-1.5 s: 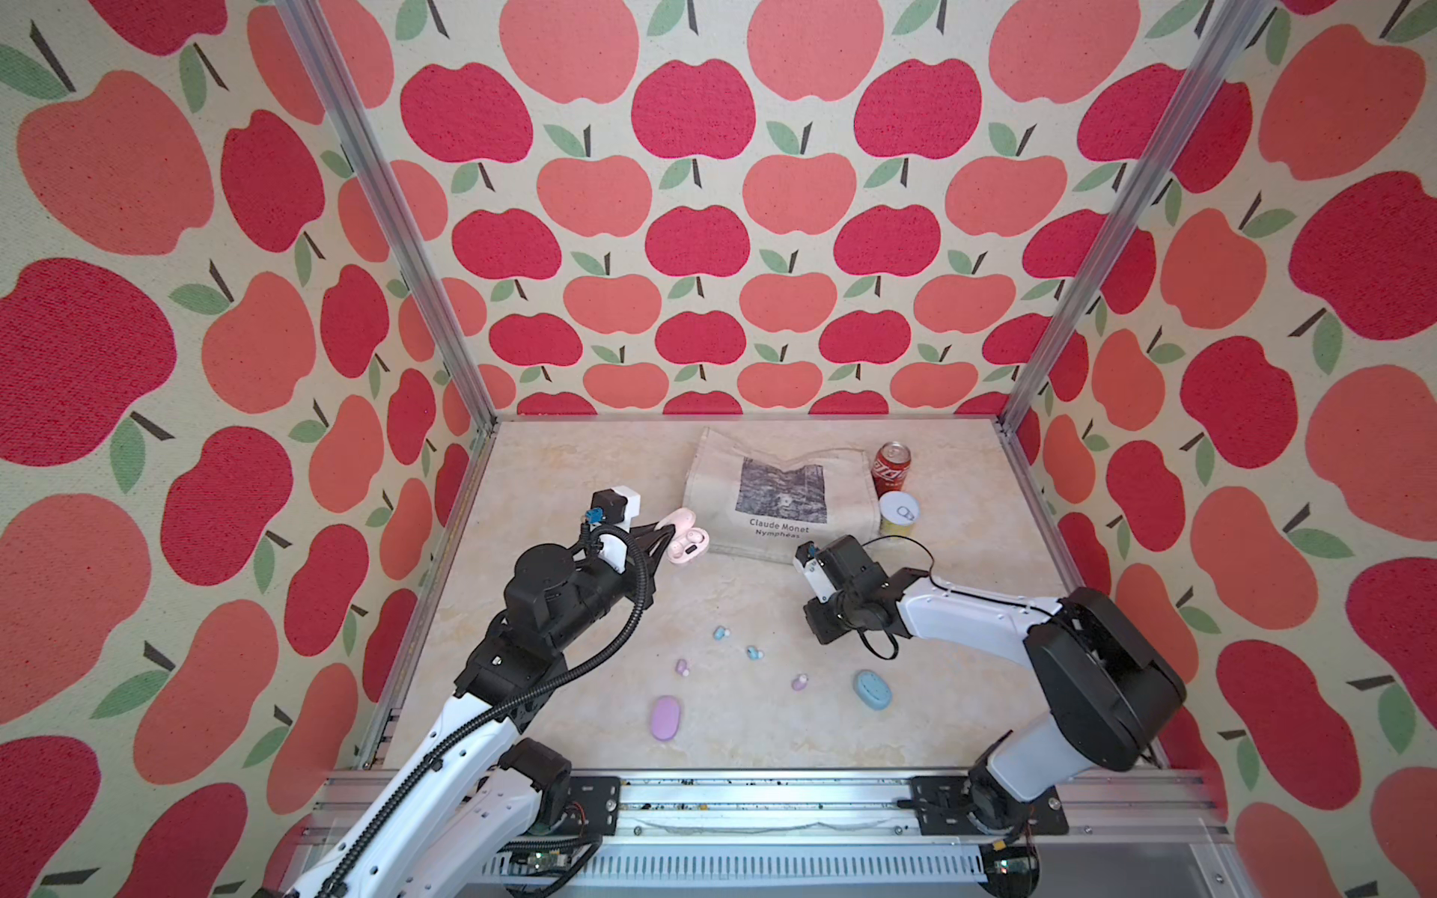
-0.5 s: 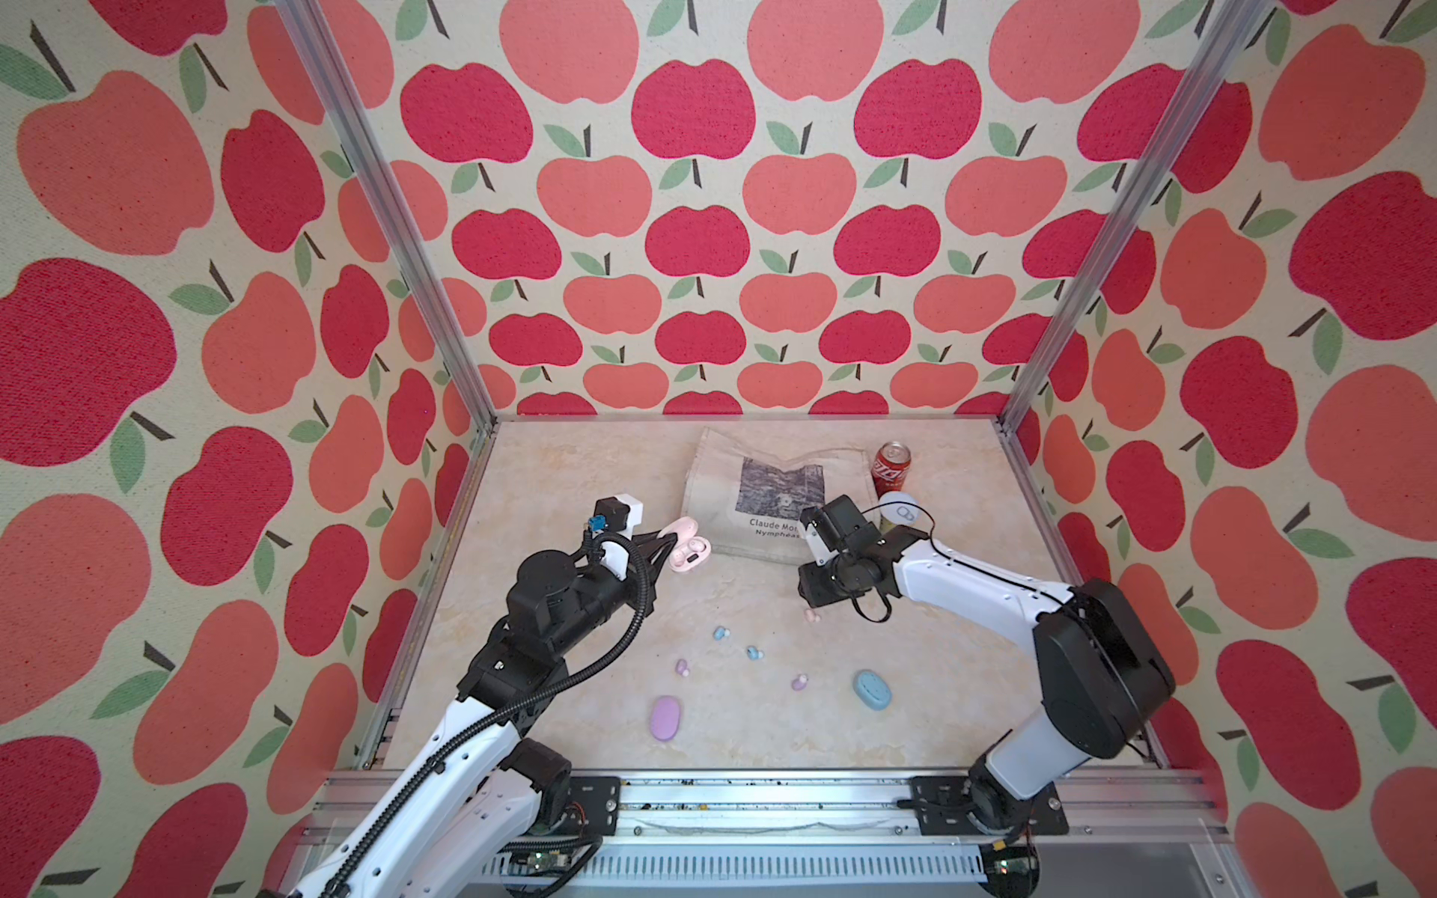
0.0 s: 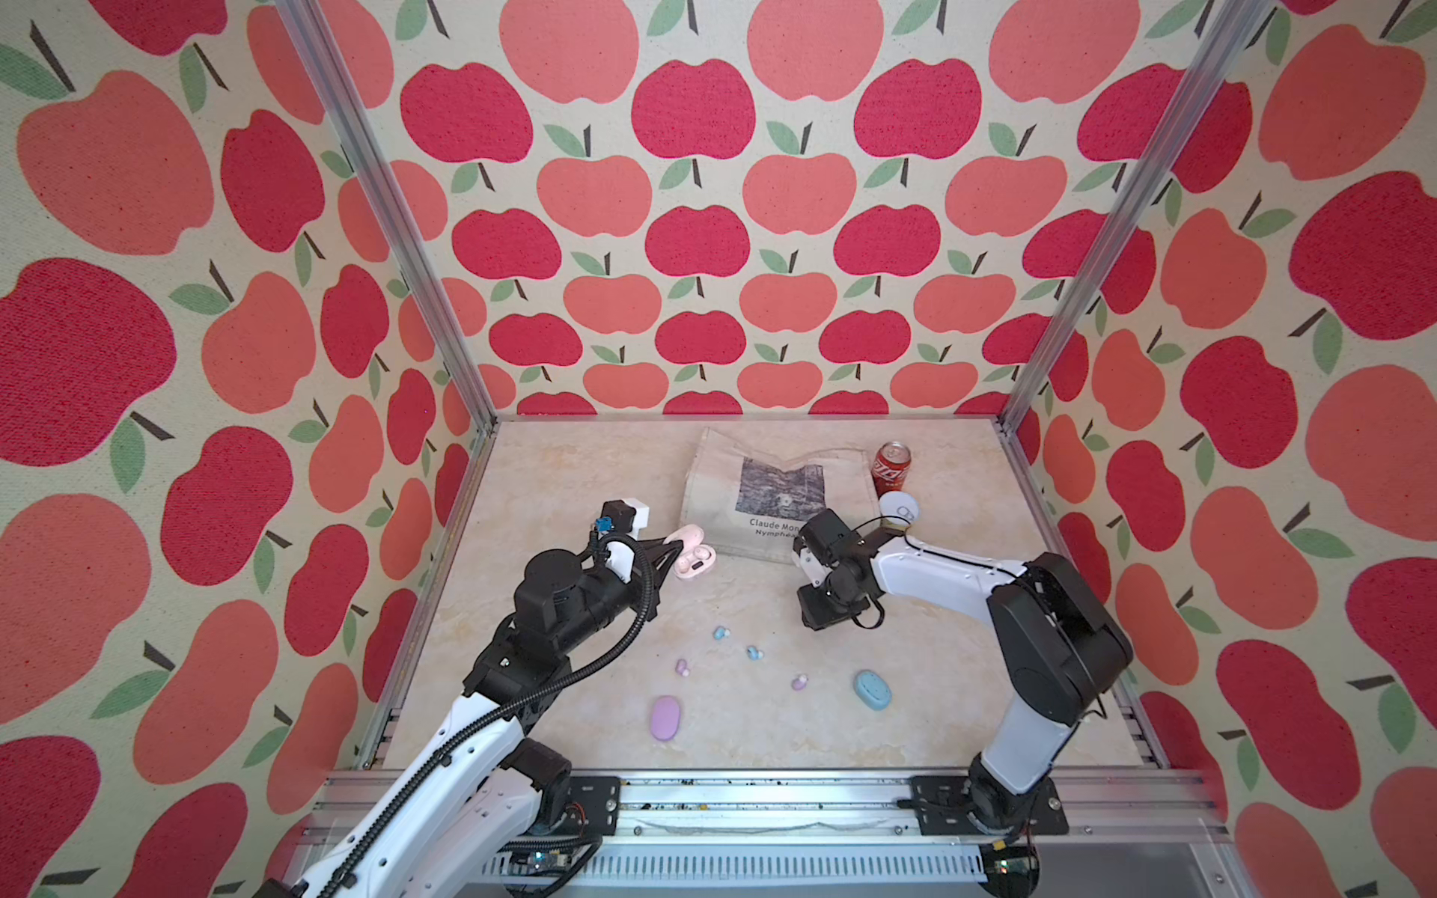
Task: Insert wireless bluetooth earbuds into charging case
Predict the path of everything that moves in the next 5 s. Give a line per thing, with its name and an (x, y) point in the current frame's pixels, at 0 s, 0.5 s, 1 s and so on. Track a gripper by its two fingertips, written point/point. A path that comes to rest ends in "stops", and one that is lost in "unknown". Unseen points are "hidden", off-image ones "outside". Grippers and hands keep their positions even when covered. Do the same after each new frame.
pink charging case: (692, 552) (695, 556) (698, 560) (719, 566) (746, 572) (752, 568) stops
pink earbud: hidden hidden hidden hidden (799, 539) (775, 543) (748, 552) hidden hidden hidden hidden
robot's left gripper: (676, 541)/(681, 544) (684, 550)/(688, 552) (684, 549)/(689, 552) (703, 551)/(707, 554) (735, 561)/(739, 565) (743, 555)/(747, 559) (744, 552)/(748, 556) stops
robot's right gripper: (805, 617)/(823, 611) (800, 612)/(814, 606) (805, 611)/(811, 609) (809, 590)/(815, 589) (801, 538)/(806, 538) (777, 544)/(781, 544) (752, 555)/(756, 555) stops

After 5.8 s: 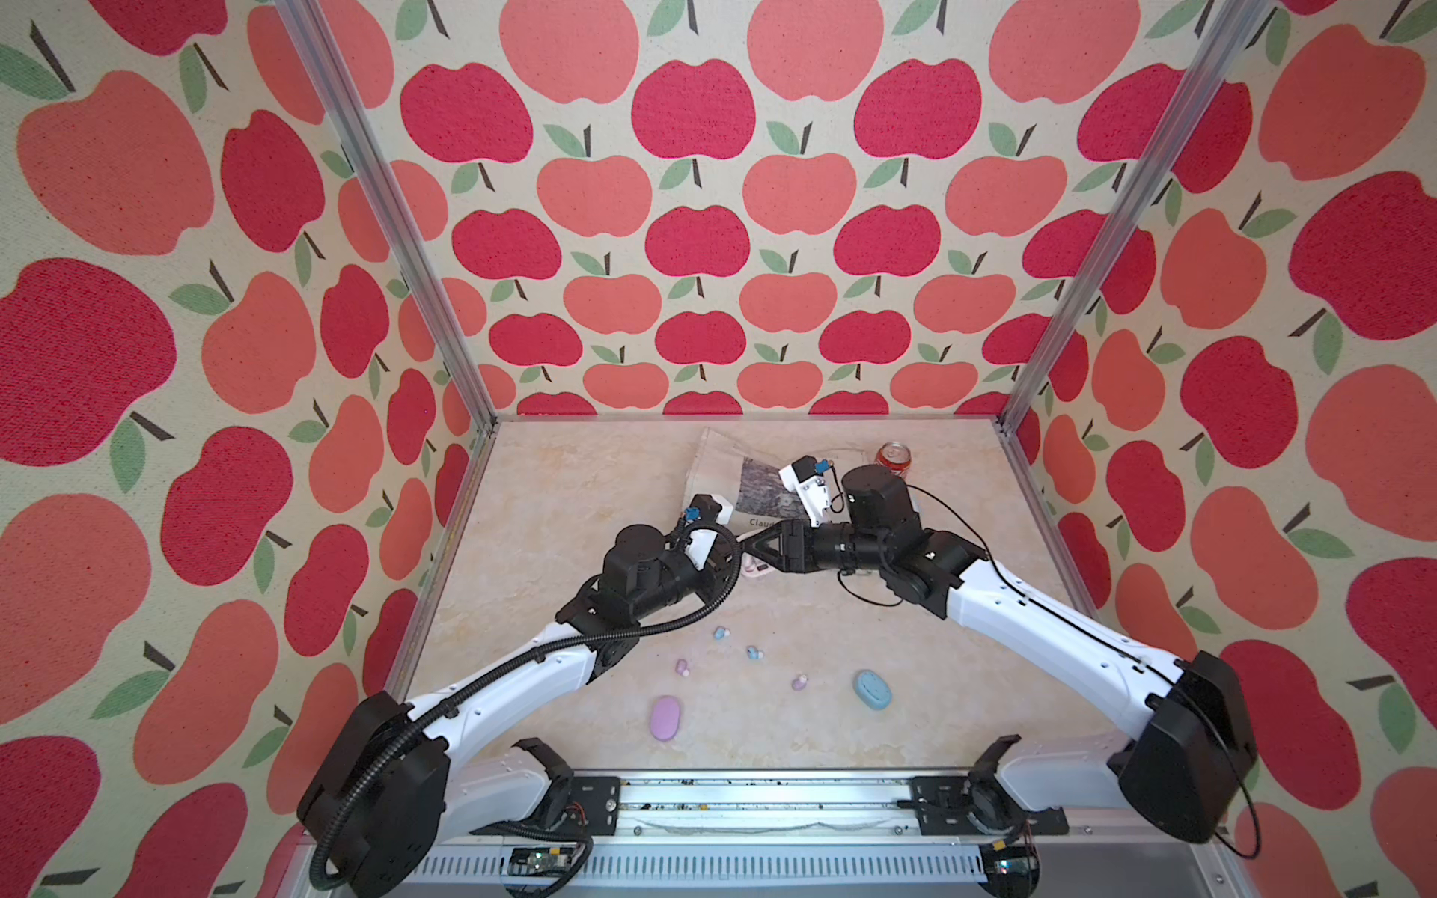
robot's right gripper: (746, 544)/(758, 543) (762, 530)/(781, 528) (761, 538)/(795, 533) (743, 549)/(780, 544) (737, 552)/(775, 549) (739, 556)/(776, 553) (748, 549)/(784, 548) (750, 544)/(786, 543) (745, 542)/(780, 543) stops

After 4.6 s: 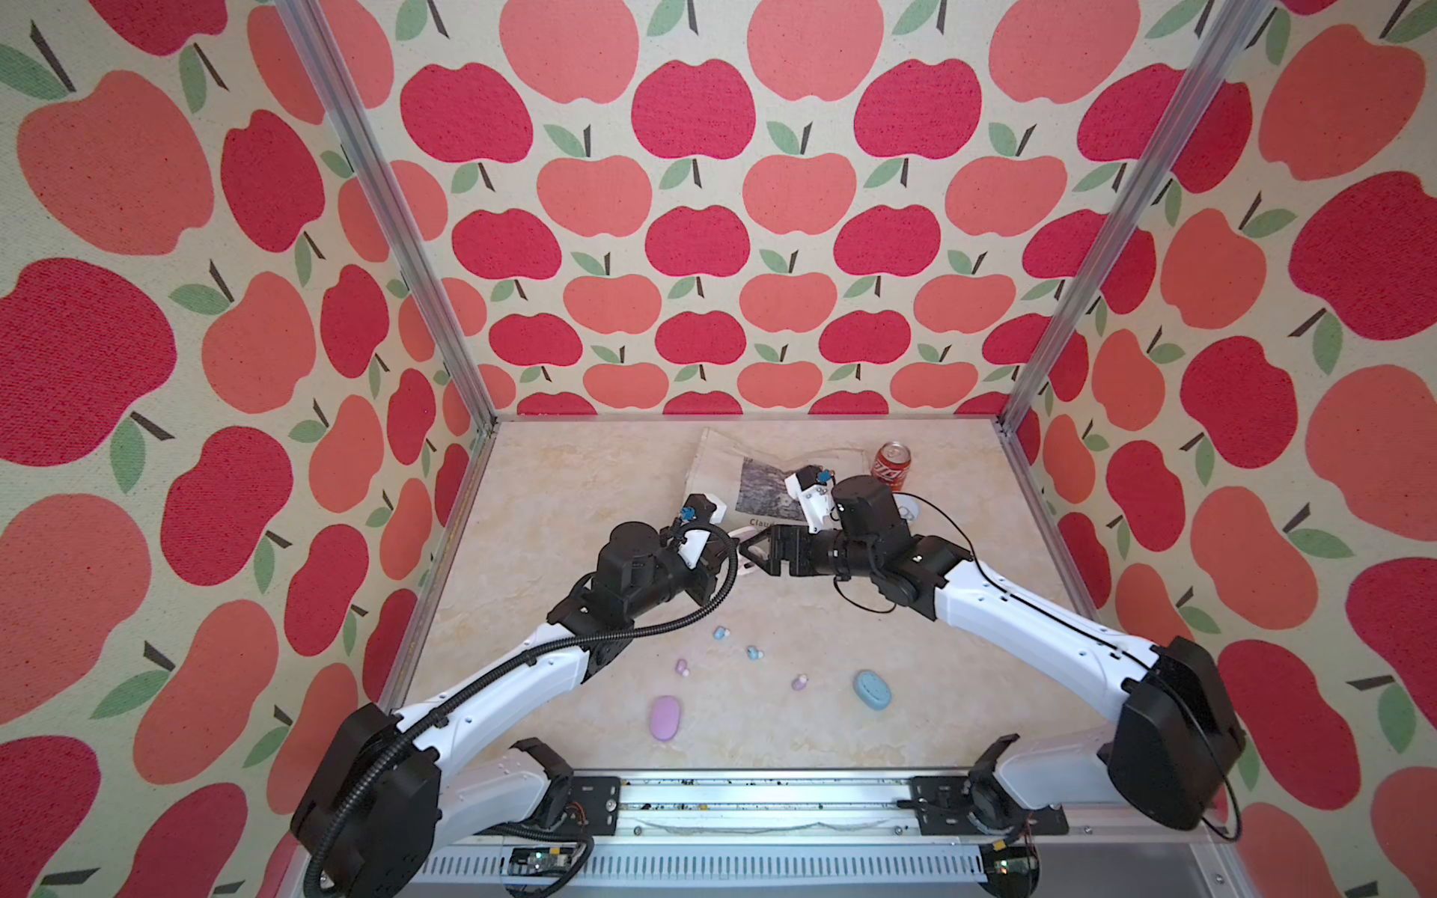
pink charging case: (741, 546) (739, 541) (742, 540) (743, 539) (754, 543) (785, 565) (813, 595) (822, 609) stops
pink earbud: hidden hidden hidden hidden hidden (779, 559) hidden hidden hidden (833, 620) (833, 620)
robot's left gripper: (733, 537)/(736, 540) (732, 533)/(736, 536) (735, 530)/(739, 533) (736, 527)/(740, 531) (740, 529)/(744, 533) (788, 555)/(791, 559) (828, 589)/(831, 594) (826, 594)/(828, 598) (824, 596)/(827, 603) (806, 572)/(828, 601) (683, 496)/(728, 511)
robot's right gripper: (743, 547)/(777, 547) (742, 553)/(775, 551) (752, 543)/(786, 542) (751, 539)/(786, 538) (763, 523)/(796, 523) (876, 507)/(910, 524) (879, 533)/(913, 558) (880, 538)/(914, 565) (880, 539)/(913, 566) (897, 535)/(936, 562) (924, 537)/(962, 563)

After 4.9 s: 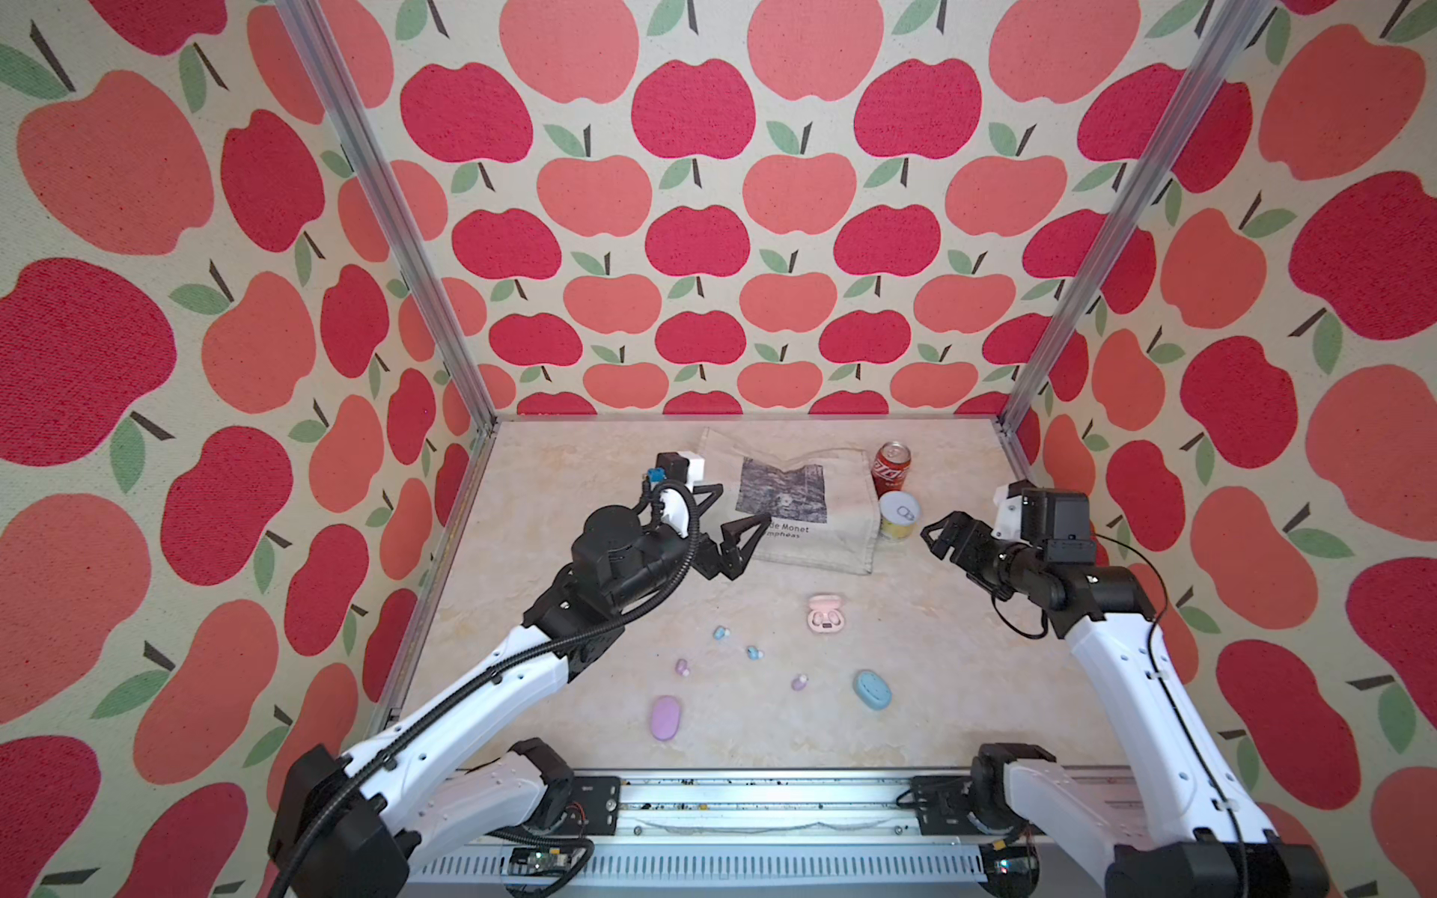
robot's left gripper: (719, 490)/(766, 517) (632, 577)/(665, 549) (636, 594)/(668, 561) (634, 598)/(667, 566) (633, 601)/(666, 568) (628, 599)/(662, 566) (630, 583)/(659, 553) stops
robot's right gripper: (928, 532)/(966, 560) (857, 581)/(901, 595) (821, 574)/(864, 588) (822, 578)/(863, 592) (827, 592)/(868, 606) (830, 592)/(872, 606) (828, 618)/(870, 611) stops

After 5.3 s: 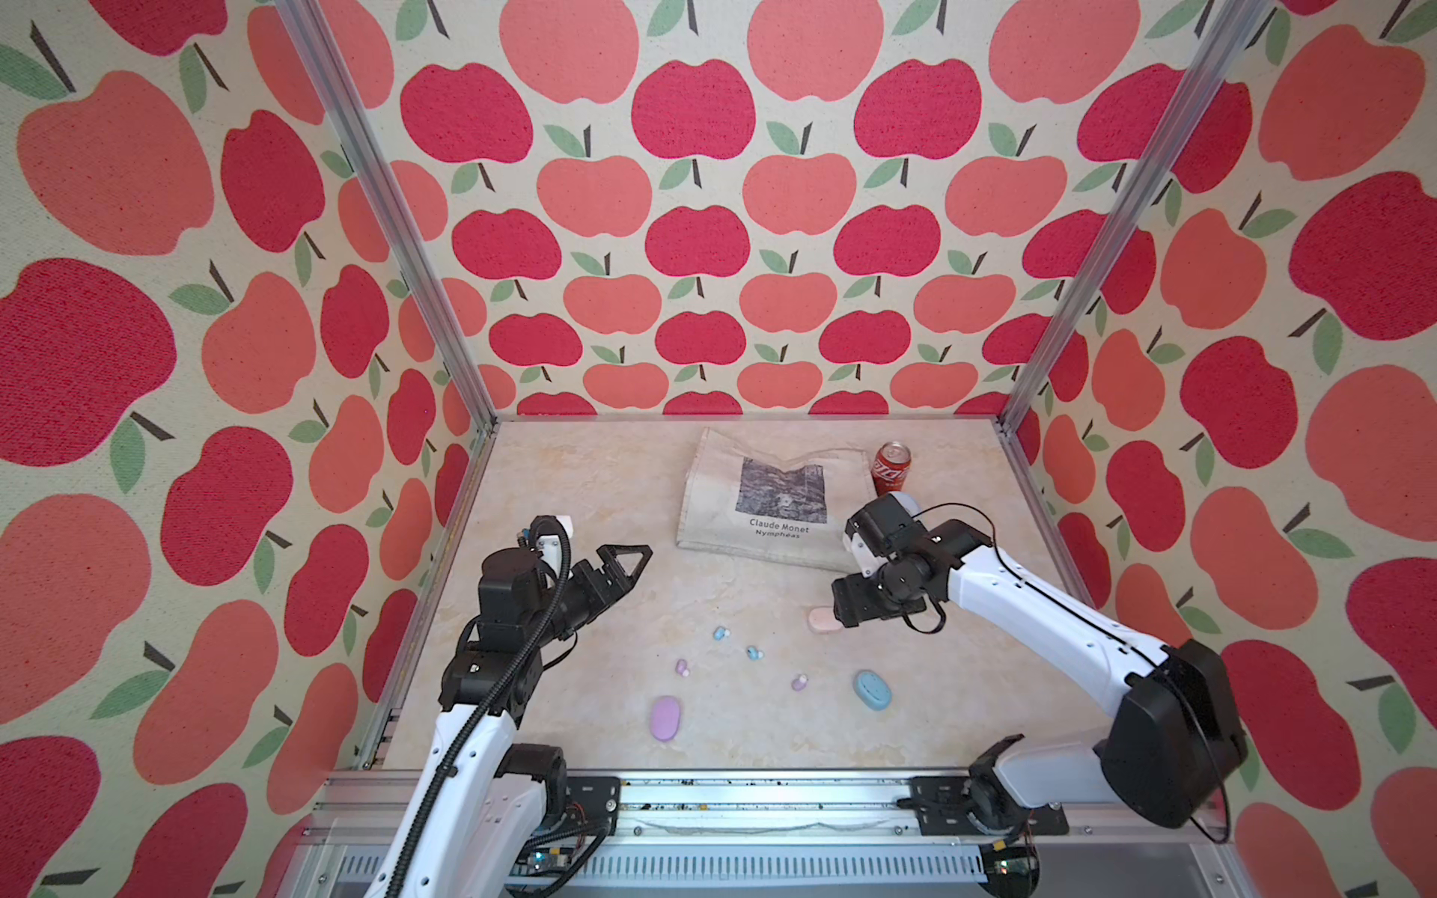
blue charging case: (871, 687) (871, 687) (858, 671) (845, 654) (807, 580) (778, 538) (764, 541) (760, 541) (759, 539) (749, 549) (751, 559)
robot's left gripper: (619, 576)/(649, 550) (641, 564)/(668, 555) (647, 565)/(676, 559) (651, 560)/(680, 555) (712, 566)/(747, 595) (744, 563)/(782, 598) (740, 543)/(777, 570) (751, 541)/(777, 560) (754, 541)/(770, 553) (737, 547)/(751, 562) (738, 559)/(750, 578)
robot's right gripper: (837, 612)/(881, 604) (848, 681)/(890, 669) (855, 690)/(879, 683) (834, 654)/(855, 650) (800, 556)/(813, 563) (771, 536)/(777, 544) (766, 535)/(771, 543) (761, 537)/(766, 545) (762, 536)/(767, 545) (783, 528)/(787, 542) (786, 551)/(786, 563)

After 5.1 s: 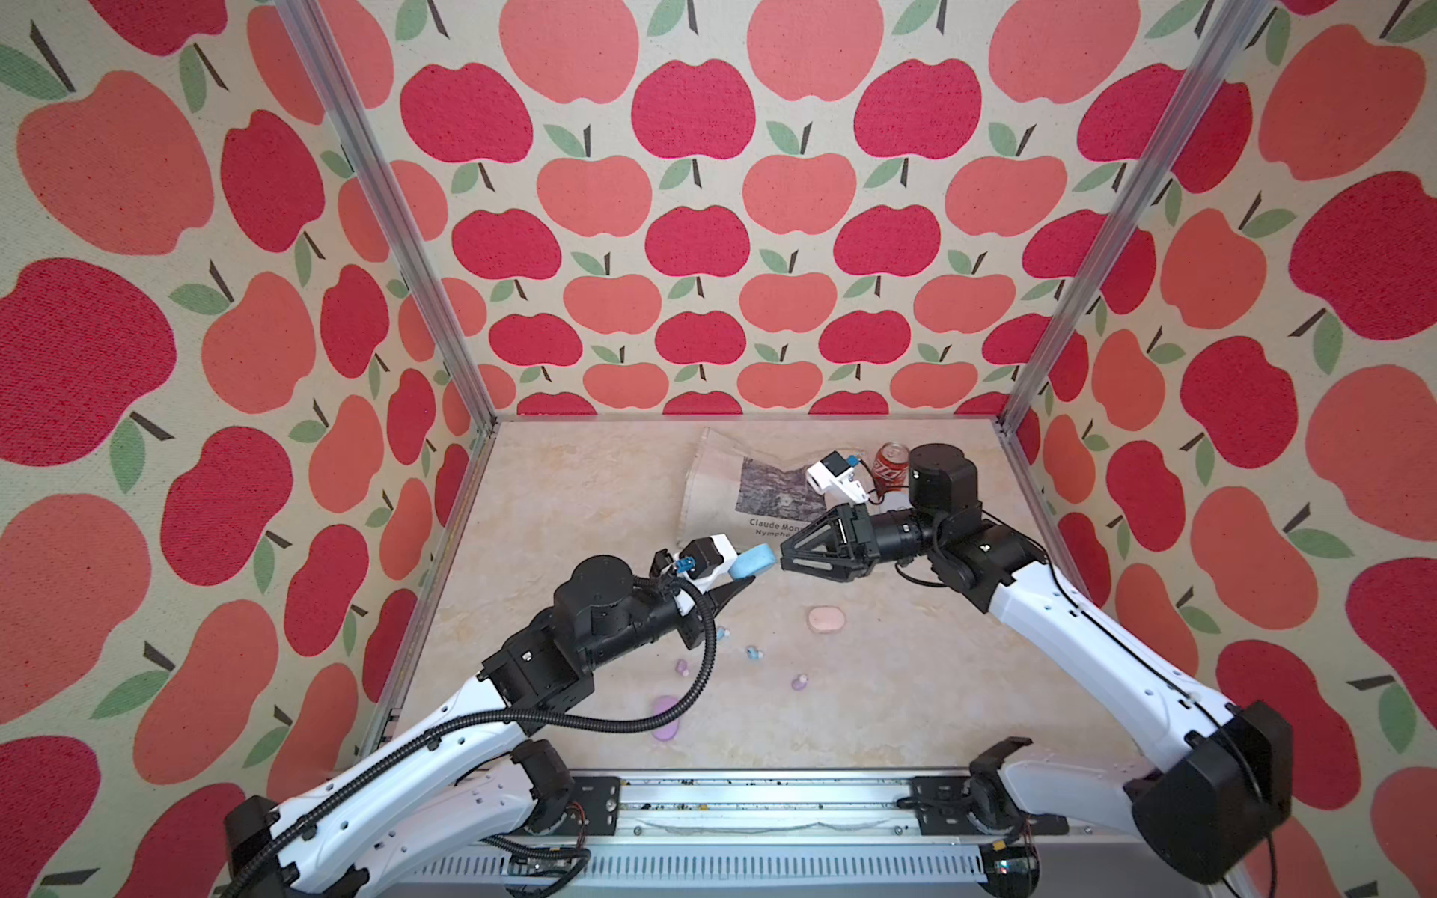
robot's right gripper: (782, 556)/(782, 568) (758, 560)/(760, 570) (754, 555)/(755, 564) (753, 554)/(754, 561) (754, 546)/(756, 550) (761, 544)/(763, 535) (755, 550)/(757, 542) (752, 550)/(753, 542) (752, 550)/(753, 541) (758, 561)/(760, 549) (754, 571)/(756, 561)

